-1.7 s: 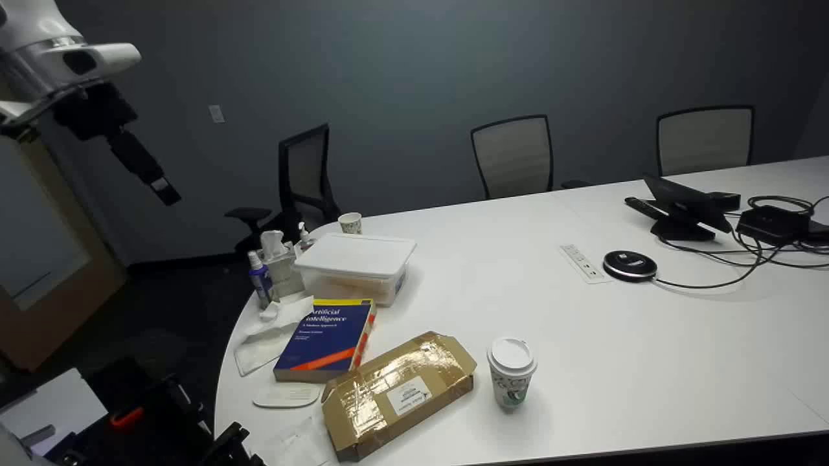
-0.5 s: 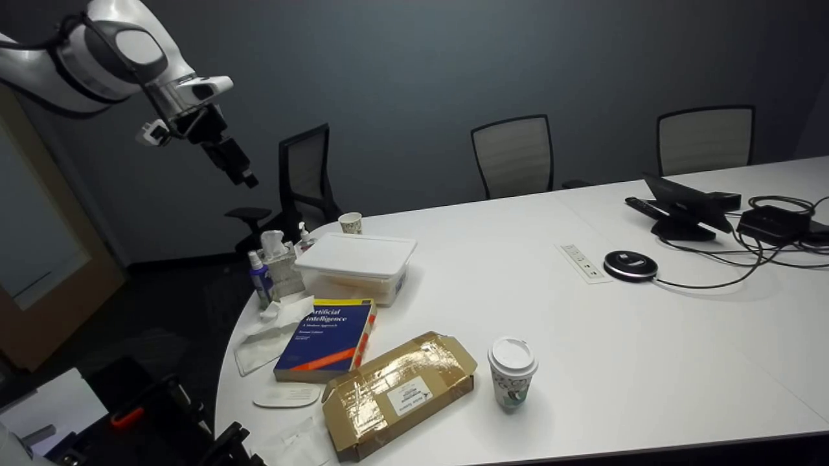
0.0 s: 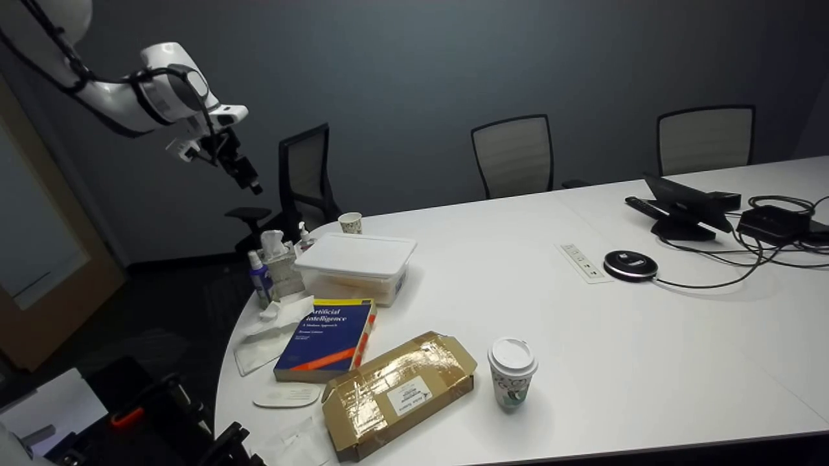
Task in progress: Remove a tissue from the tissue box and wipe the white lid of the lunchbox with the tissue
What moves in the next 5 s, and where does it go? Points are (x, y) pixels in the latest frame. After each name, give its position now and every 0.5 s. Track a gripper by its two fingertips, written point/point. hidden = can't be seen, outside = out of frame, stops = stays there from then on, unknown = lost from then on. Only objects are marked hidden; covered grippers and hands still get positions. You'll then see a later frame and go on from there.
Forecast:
white tissue: (272, 242) (272, 242) (272, 242) (272, 242) (272, 242) (272, 242) (272, 242) (273, 242) (277, 235) (281, 222) (288, 210)
gripper: (260, 192)/(247, 186) (265, 216)/(252, 208) (290, 229)/(278, 221) (285, 223)/(273, 216) (276, 229)/(264, 222) (277, 236)/(266, 230) (278, 243)/(272, 240) (276, 242)/(276, 242) (280, 230)/(280, 230) (277, 200)/(277, 200) (288, 177)/(288, 176)

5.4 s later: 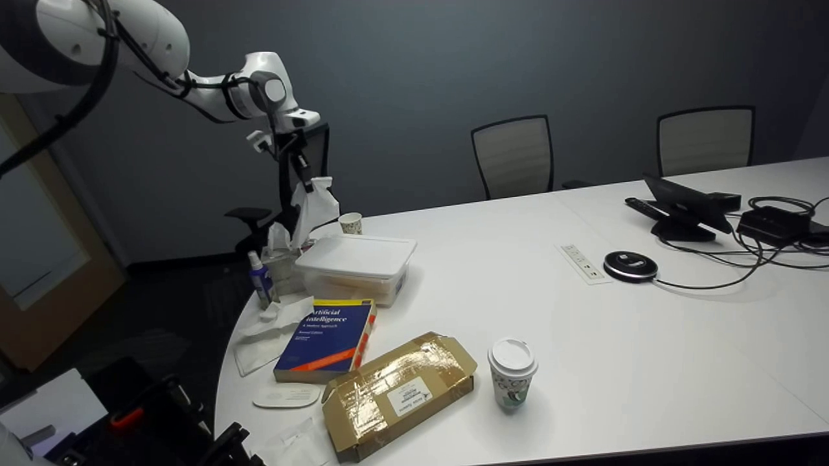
white tissue: (312, 210) (321, 242) (321, 246) (320, 246) (320, 247) (324, 246) (327, 247) (330, 248) (333, 247) (315, 247) (307, 250)
white lunchbox lid: (356, 254) (356, 254) (359, 252) (362, 251) (364, 250) (364, 250) (370, 251) (375, 252) (378, 252) (370, 251) (369, 251)
gripper: (312, 191)/(312, 191) (316, 237)/(316, 237) (319, 255)/(319, 255) (319, 262)/(319, 262) (322, 244)/(322, 244) (327, 246)/(327, 246) (337, 256)/(337, 256) (346, 260)/(346, 260) (351, 259)/(351, 259) (324, 253)/(324, 253) (314, 253)/(314, 253)

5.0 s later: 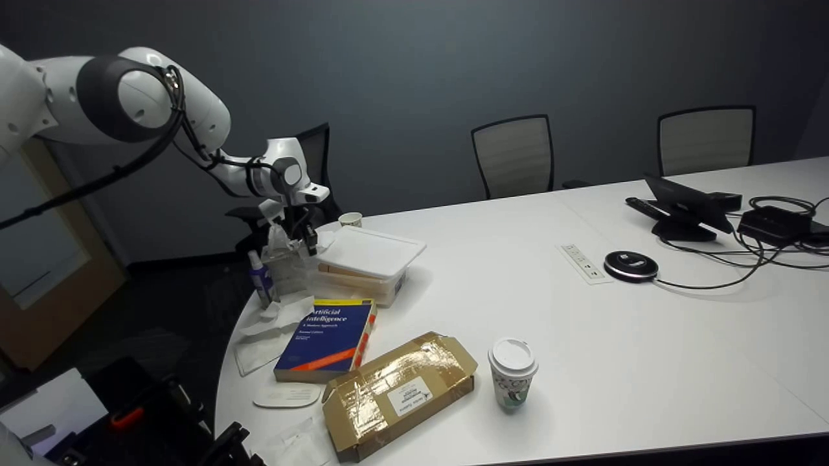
white tissue: (307, 250) (312, 246) (315, 243) (321, 245) (327, 247) (330, 248) (330, 246) (329, 243) (329, 240) (328, 236) (332, 217)
gripper: (314, 253)/(314, 253) (328, 246)/(328, 245) (338, 241)/(337, 241) (349, 241)/(349, 241) (353, 249)/(353, 249) (338, 240)/(338, 240) (331, 236)/(331, 236) (325, 235)/(325, 235) (318, 235)/(318, 235) (313, 228)/(313, 228) (321, 202)/(320, 202)

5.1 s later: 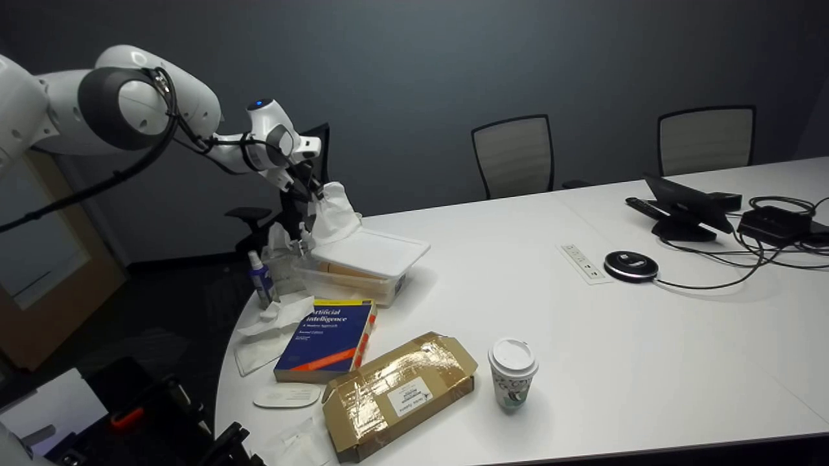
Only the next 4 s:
white tissue: (333, 215) (330, 190) (320, 178) (301, 191) (282, 223) (260, 267) (262, 287) (278, 295) (282, 312)
gripper: (322, 197)/(322, 197) (327, 165)/(327, 165) (308, 156)/(308, 156) (302, 167)/(302, 167) (281, 199)/(281, 199) (251, 258)/(251, 258) (268, 258)/(263, 251) (274, 253)/(265, 243) (276, 250)/(267, 240)

